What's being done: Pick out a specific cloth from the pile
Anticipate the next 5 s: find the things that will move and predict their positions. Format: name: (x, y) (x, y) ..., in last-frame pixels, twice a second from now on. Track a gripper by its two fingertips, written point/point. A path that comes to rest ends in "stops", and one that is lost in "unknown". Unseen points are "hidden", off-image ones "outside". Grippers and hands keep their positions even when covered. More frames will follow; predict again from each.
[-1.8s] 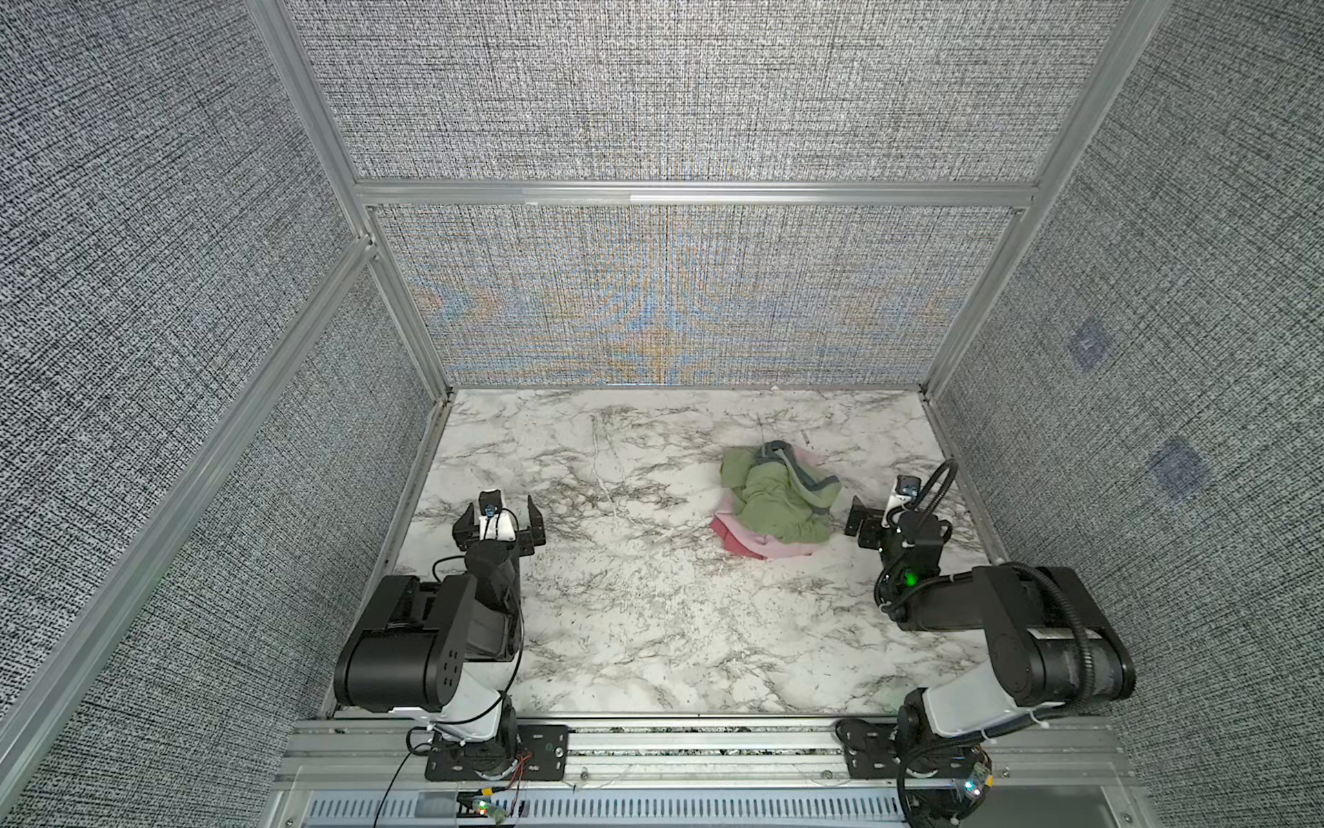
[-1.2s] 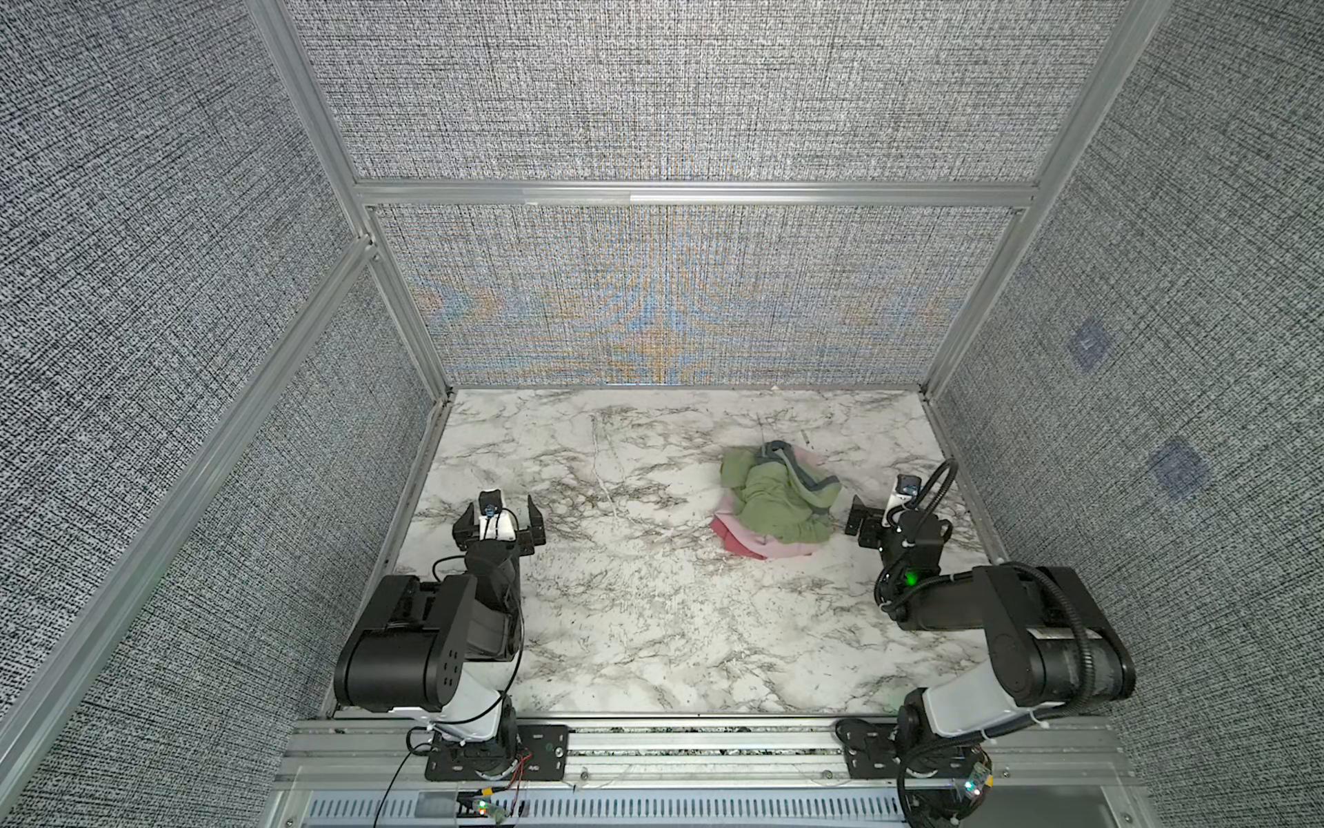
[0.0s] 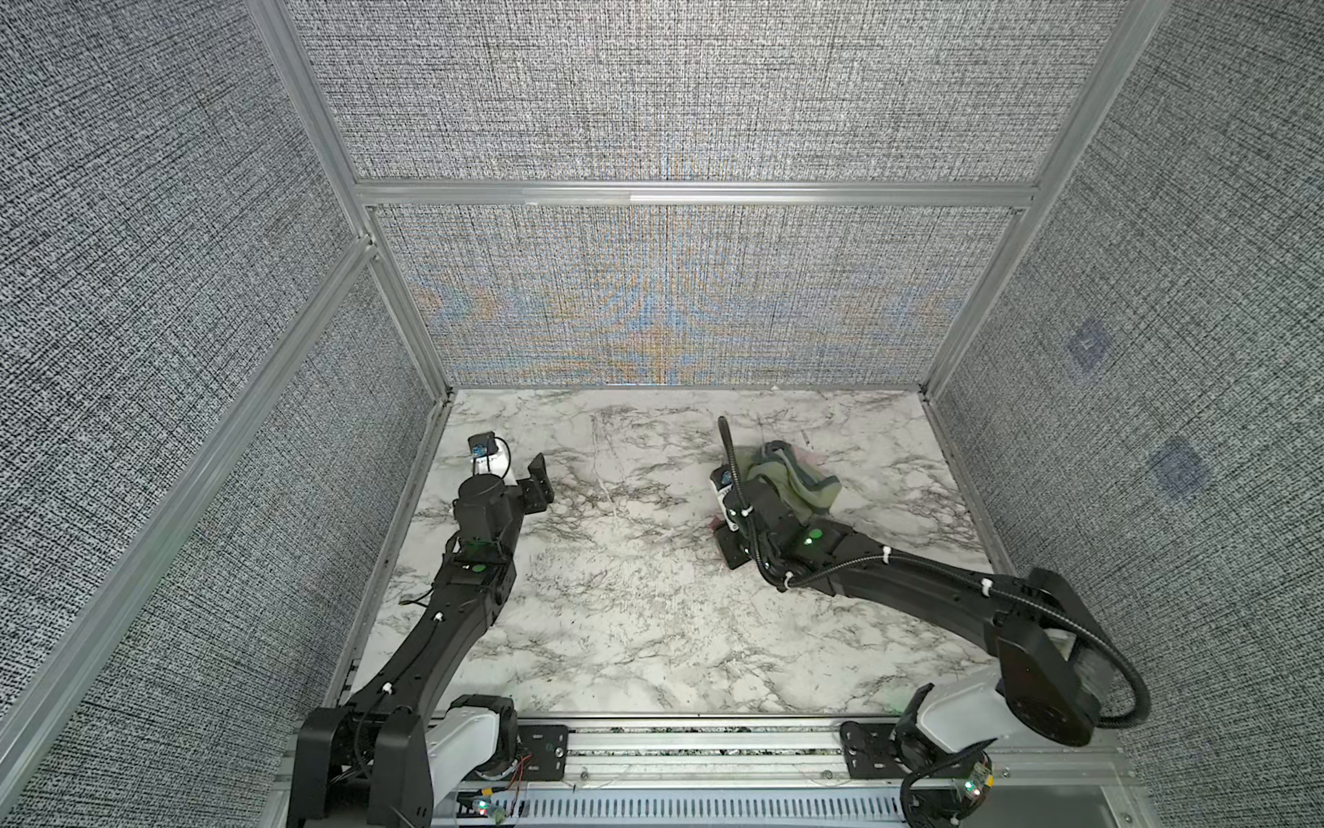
red cloth: (751, 526) hidden hidden hidden hidden hidden (778, 513) (781, 505) (770, 496) (756, 478) (688, 462)
green cloth with dark trim: (780, 491) (780, 489) (784, 485) (789, 480) (793, 475) (811, 469) (813, 463) (821, 460) (820, 471) (806, 487) (793, 491)
light pink cloth: (772, 517) (772, 517) (776, 513) (782, 508) (787, 502) hidden (805, 503) (810, 498) (808, 508) (794, 521) (782, 525)
robot's right gripper: (717, 529)/(736, 519) (713, 543)/(725, 537) (721, 545)/(736, 537) (729, 540)/(738, 535) (754, 529)/(755, 529) (776, 518)/(777, 518) (773, 491)/(774, 490) (802, 463)/(803, 463) (806, 430)/(806, 430) (786, 396)/(786, 396) (702, 377)/(702, 377)

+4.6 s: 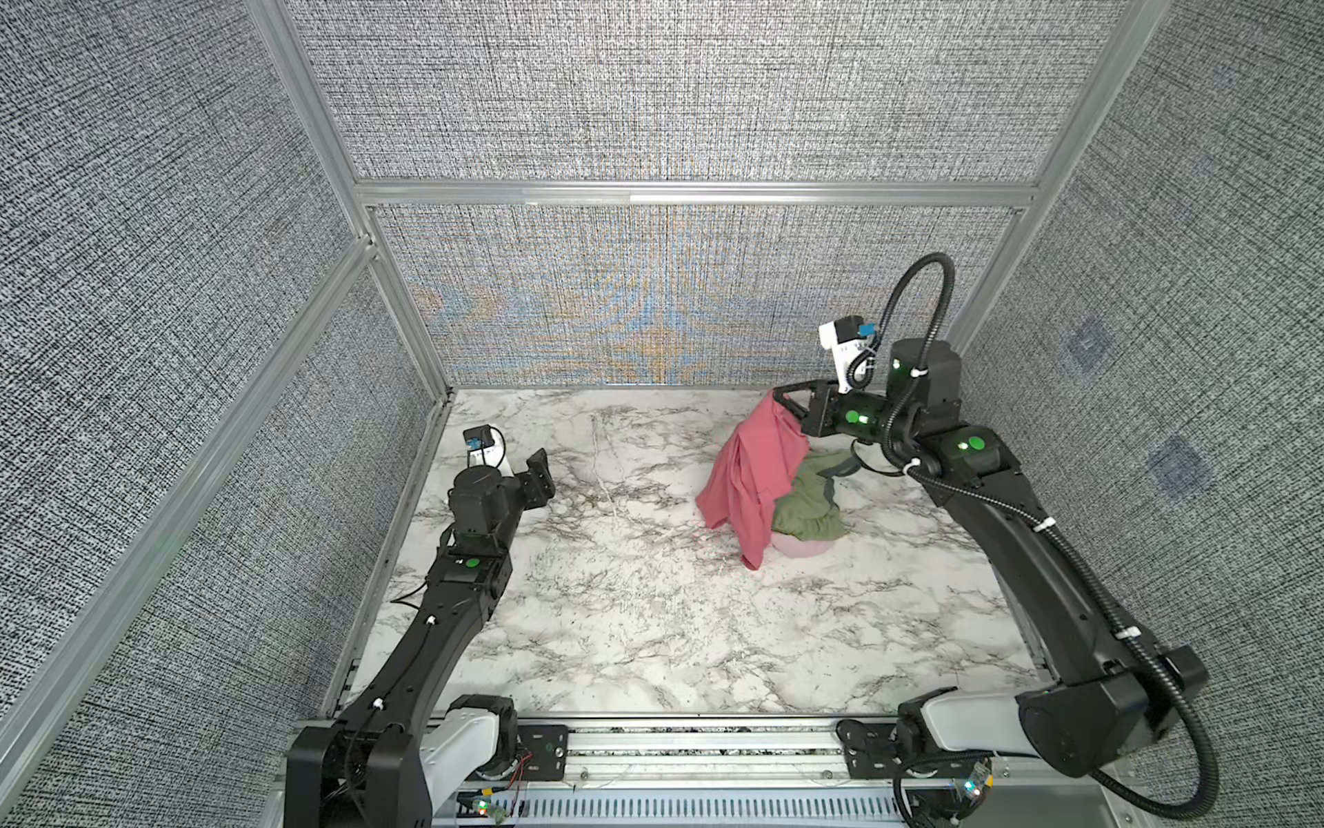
red cloth: (753, 474) (672, 460) (572, 484) (558, 507) (565, 530) (569, 544) (570, 543) (571, 542) (570, 538) (567, 525) (571, 514)
robot's left gripper: (504, 460)/(543, 452) (482, 451)/(527, 438) (438, 458)/(491, 439) (448, 468)/(501, 451) (499, 522)/(537, 510) (519, 585)/(553, 569) (529, 616)/(560, 596) (534, 615)/(553, 603) (525, 559)/(527, 557) (506, 491)/(508, 490) (585, 431)/(587, 431)
robot's right gripper: (775, 392)/(776, 392) (680, 378)/(680, 378) (557, 406)/(557, 406) (582, 442)/(594, 439) (646, 439)/(661, 439) (673, 430)/(682, 433) (678, 425)/(683, 430) (682, 422)/(692, 422) (682, 425)/(696, 421) (683, 426)/(699, 423) (694, 427)/(712, 422)

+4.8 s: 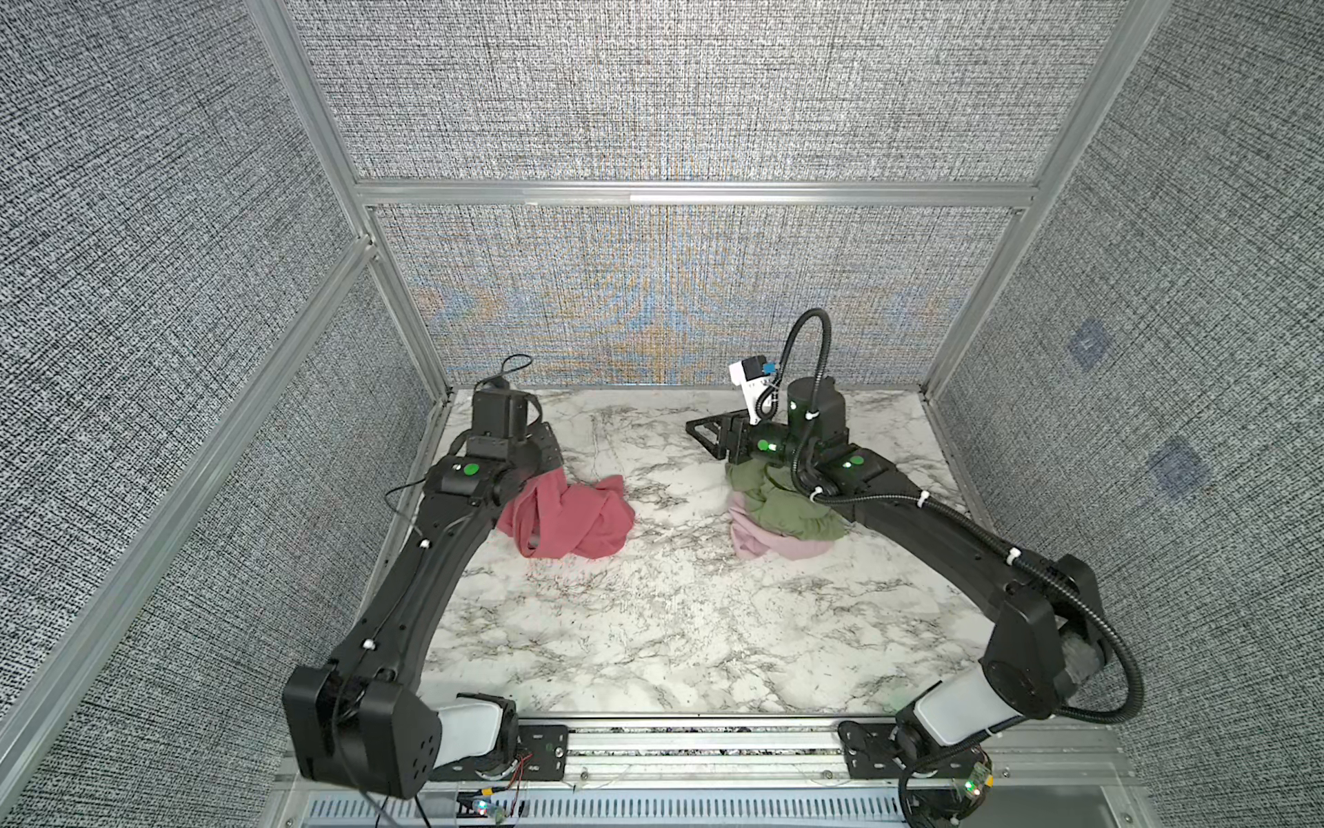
red cloth: (565, 513) (579, 514) (594, 515) (599, 511) (599, 505) (598, 498) (597, 497) (596, 496) (597, 496) (602, 503) (608, 510)
robot's left gripper: (543, 444)/(545, 444) (632, 441)/(633, 441) (658, 481)/(660, 481) (630, 501)/(654, 498) (614, 556)/(635, 554) (602, 547)/(624, 544) (600, 547)/(601, 547) (590, 556)/(615, 554) (596, 551)/(599, 551) (593, 556)/(595, 556) (596, 515)/(598, 515)
robot's right gripper: (687, 426)/(704, 422) (703, 432)/(723, 427) (712, 440)/(732, 435) stops

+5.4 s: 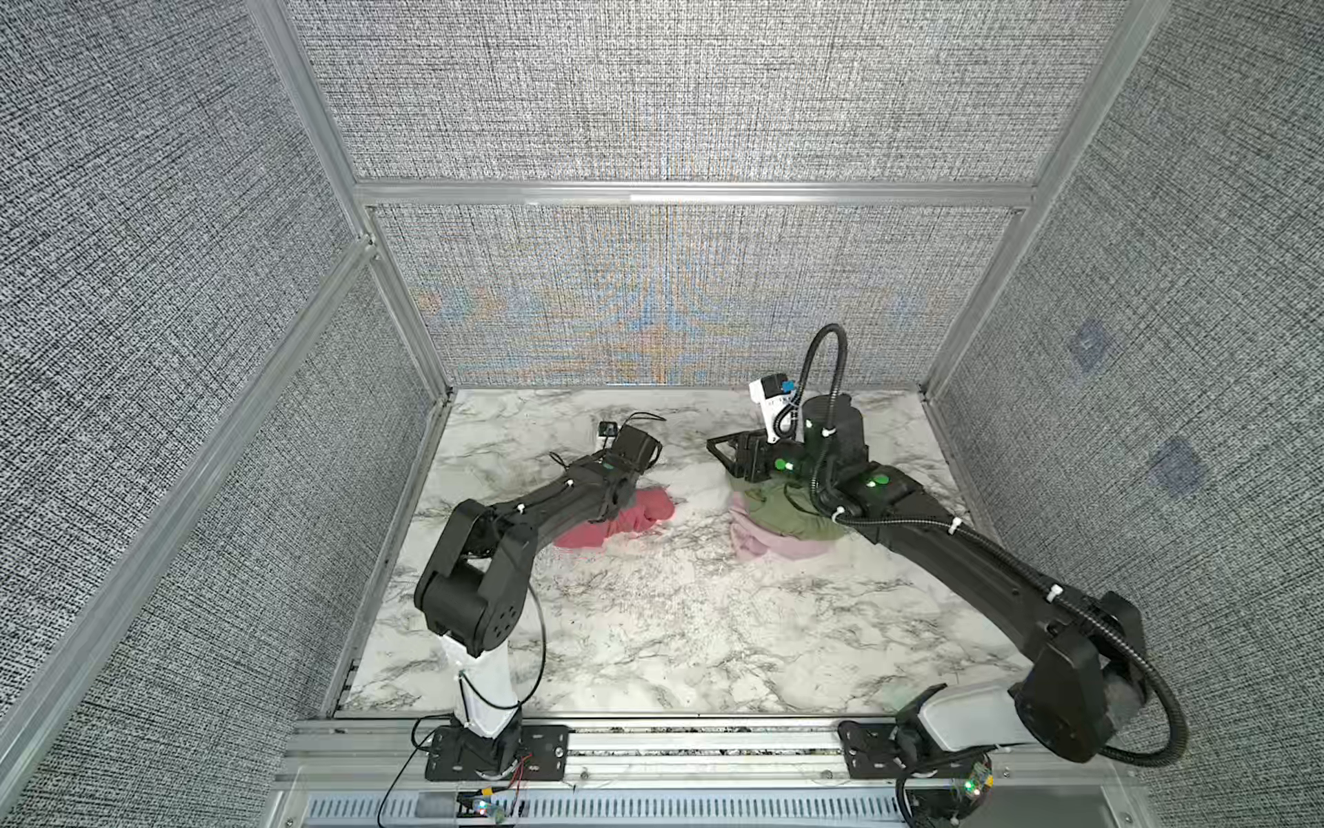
red cloth: (612, 515) (613, 517) (614, 516) (607, 505) (569, 483) (523, 472) (511, 470) stops
robot's left gripper: (599, 487)/(601, 487) (599, 483)/(612, 482) (591, 490)/(611, 489) (606, 519)/(622, 517) (560, 491)/(574, 484) (514, 479)/(528, 469) (518, 469)/(544, 462) (477, 490)/(518, 478) (463, 509)/(506, 497) (472, 502)/(516, 494) (480, 505)/(527, 500)
robot's right gripper: (708, 443)/(728, 440) (710, 442)/(730, 439) (714, 445)/(734, 442) (714, 449)/(734, 446) (709, 445)/(729, 443) (707, 440)/(728, 438) (801, 448)/(827, 450) (875, 499)/(919, 510) (877, 507)/(922, 519) (860, 500)/(903, 506) (852, 498)/(903, 504)

